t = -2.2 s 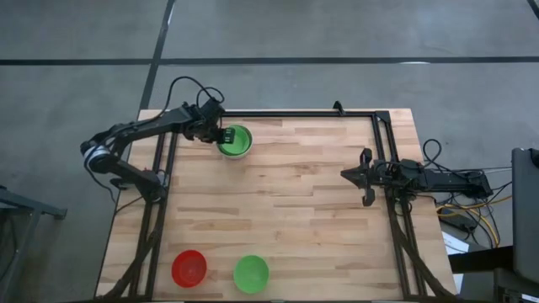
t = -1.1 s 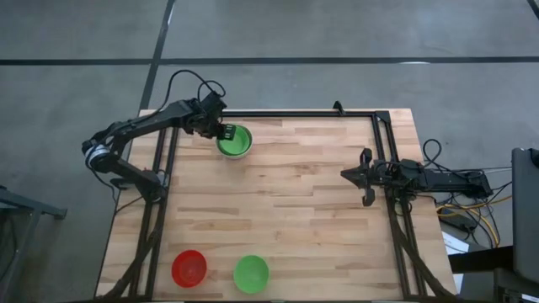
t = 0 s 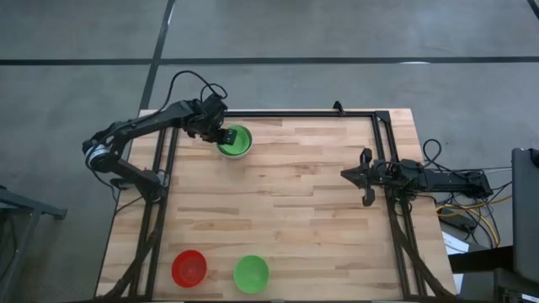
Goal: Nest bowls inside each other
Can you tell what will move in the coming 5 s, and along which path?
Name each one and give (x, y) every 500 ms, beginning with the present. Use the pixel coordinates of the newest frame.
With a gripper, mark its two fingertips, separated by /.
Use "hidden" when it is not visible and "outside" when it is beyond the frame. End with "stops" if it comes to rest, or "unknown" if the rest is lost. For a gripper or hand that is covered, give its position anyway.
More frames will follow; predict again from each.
left gripper: (225, 139)/(211, 141) (223, 144)/(213, 141) (222, 150)/(215, 140) (221, 165)/(221, 153) (223, 189)/(229, 175) (226, 213)/(231, 198) (230, 228)/(234, 214) (234, 237)/(240, 223) (236, 245)/(244, 231) (238, 251)/(247, 238) (240, 257)/(249, 244)

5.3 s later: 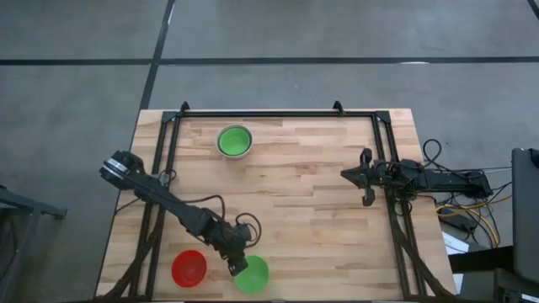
green bowl: (251, 274) (251, 274) (251, 274) (249, 274) (248, 274) (245, 266) (241, 251) (236, 233) (232, 217) (237, 195) (243, 173)
left gripper: (242, 261)/(251, 248) (242, 263)/(251, 250) (243, 264)/(251, 252) (244, 262)/(249, 254) (245, 260)/(247, 256) (242, 252)/(244, 249) (237, 236)/(239, 234) (232, 219)/(233, 216) (226, 204)/(228, 201) (229, 183)/(231, 181) (232, 162)/(233, 160)

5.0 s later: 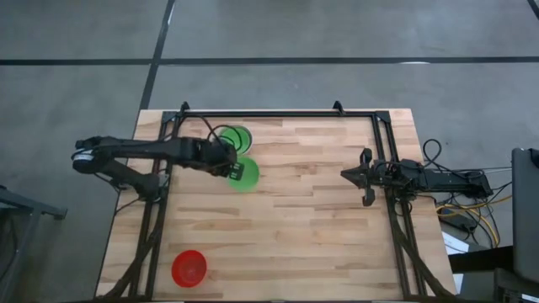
green bowl: (243, 173) (239, 164) (236, 154) (234, 145) (231, 137) (231, 134) (234, 138) stops
left gripper: (232, 162)/(233, 160) (226, 157)/(226, 155) (222, 151)/(221, 149) (219, 146)/(217, 144) (217, 140)/(215, 140) (218, 137)/(215, 138) (221, 141)/(218, 142) stops

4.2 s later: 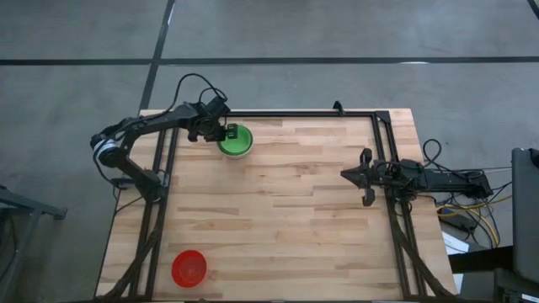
left gripper: (223, 141)/(218, 143) (224, 140)/(216, 143) (224, 139)/(213, 142) (224, 140)/(210, 143) (220, 144)/(207, 144) (212, 159)/(207, 149) (207, 176)/(209, 162) (201, 196)/(207, 182) (193, 220)/(201, 207) (187, 240)/(198, 229) (185, 244)/(197, 234)

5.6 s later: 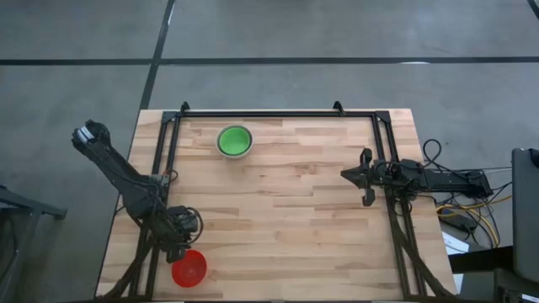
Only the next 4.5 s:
red bowl: (189, 268) (189, 268) (189, 268) (189, 268) (189, 268) (191, 265) (194, 264) (193, 261) (196, 252) (201, 238)
left gripper: (183, 249)/(195, 240) (184, 253)/(197, 243) (186, 256)/(199, 246) (188, 258)/(200, 248) (189, 257)/(200, 248) (192, 254)/(197, 249) (193, 252)/(195, 249) (191, 247)/(194, 244) (193, 238)/(195, 236) (197, 225)/(200, 222)

